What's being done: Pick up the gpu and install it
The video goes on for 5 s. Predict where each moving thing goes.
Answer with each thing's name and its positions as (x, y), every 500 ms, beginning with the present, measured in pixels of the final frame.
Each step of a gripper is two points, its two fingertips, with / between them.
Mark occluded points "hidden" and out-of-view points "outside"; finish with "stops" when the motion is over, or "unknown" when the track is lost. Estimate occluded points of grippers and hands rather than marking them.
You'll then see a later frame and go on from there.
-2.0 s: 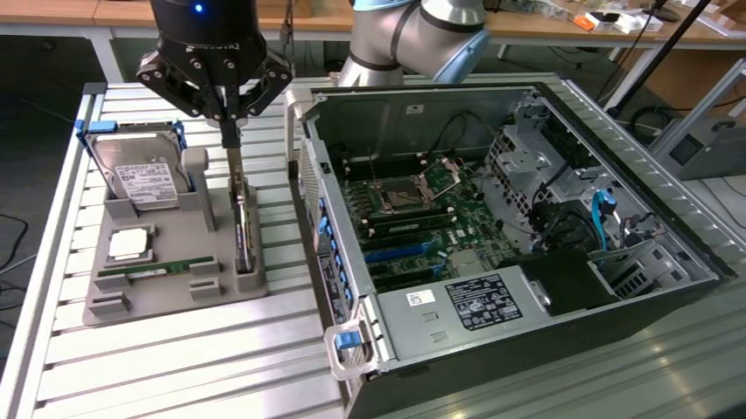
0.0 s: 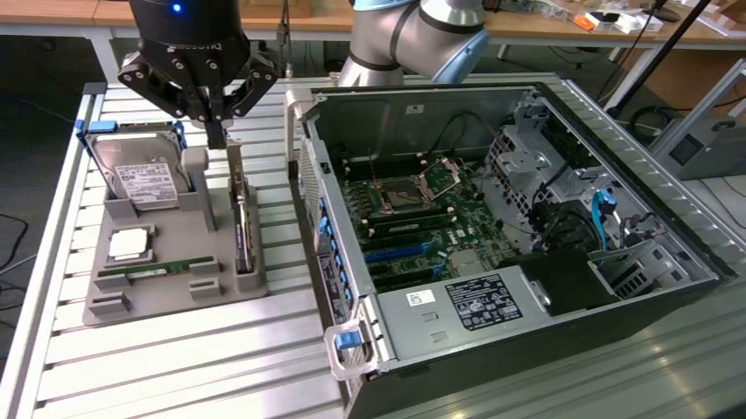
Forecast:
gripper: (219, 142)/(218, 142) (216, 142)/(215, 142) (212, 142)/(211, 142) (208, 143)/(207, 143) (205, 143)/(205, 143) (201, 143)/(201, 143) (198, 144)/(198, 144) (194, 144)/(193, 144) (190, 144)/(190, 144) stops

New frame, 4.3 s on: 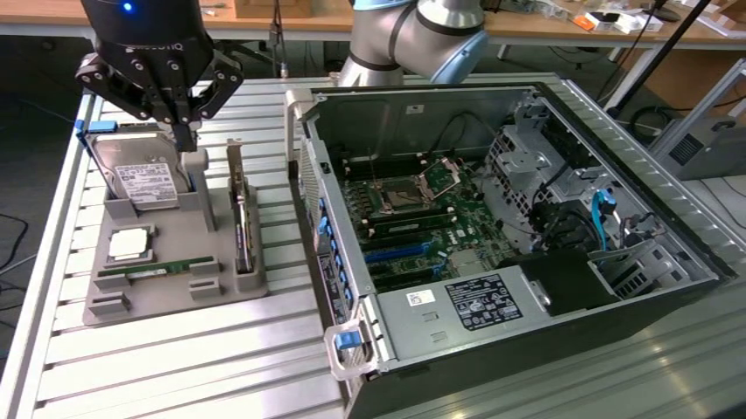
gripper: (188, 144)/(187, 144) (185, 145)/(185, 145) (185, 145)/(185, 145) (185, 145)/(185, 145) (200, 144)/(170, 145) (205, 143)/(164, 145) (205, 143)/(164, 145) (206, 145)/(165, 147) (207, 148)/(166, 150) stops

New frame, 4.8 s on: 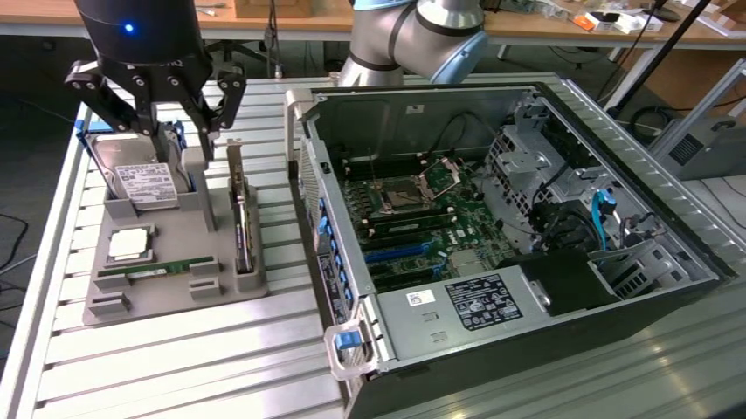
gripper: (207, 153)/(167, 155) (208, 155)/(168, 157) (208, 157)/(168, 159) (209, 158)/(169, 160) (209, 160)/(170, 162) (209, 162)/(170, 164) (210, 164)/(171, 166) (210, 165)/(171, 167) stops

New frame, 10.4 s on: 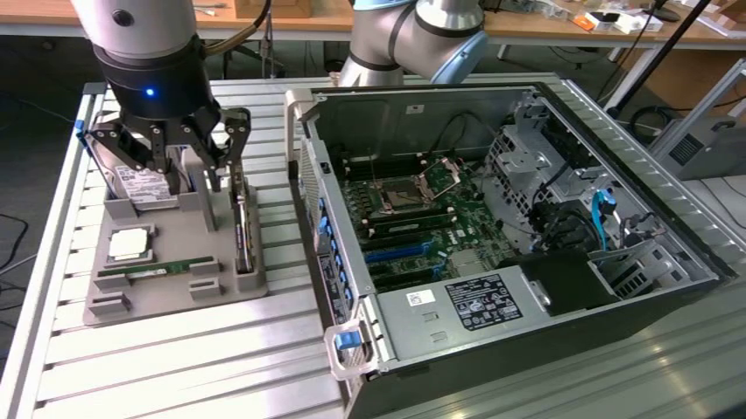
gripper: (215, 185)/(178, 187) (215, 186)/(179, 188) (215, 187)/(179, 189) (216, 188)/(179, 191) (216, 189)/(180, 192) (218, 191)/(183, 193) (221, 192)/(186, 195) (222, 193)/(187, 195) (224, 194)/(189, 196) (231, 194)/(196, 196) (240, 193)/(205, 196)

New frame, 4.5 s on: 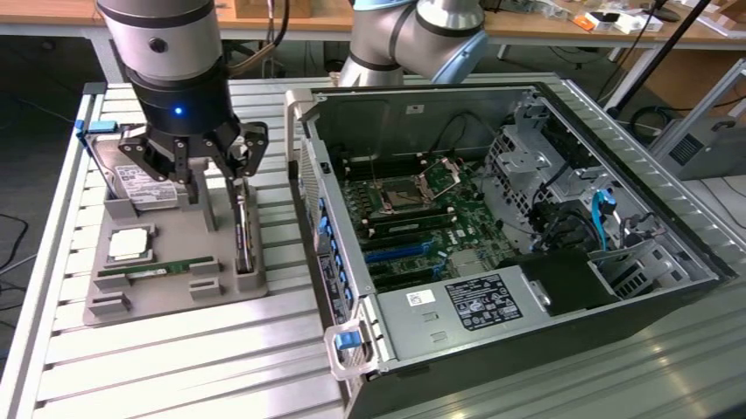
gripper: (231, 194)/(196, 196) (240, 193)/(205, 196) (245, 196)/(211, 198) (248, 200)/(215, 202) (250, 201)/(217, 204) (254, 201)/(222, 204) (257, 202)/(224, 205) (258, 203)/(226, 206) stops

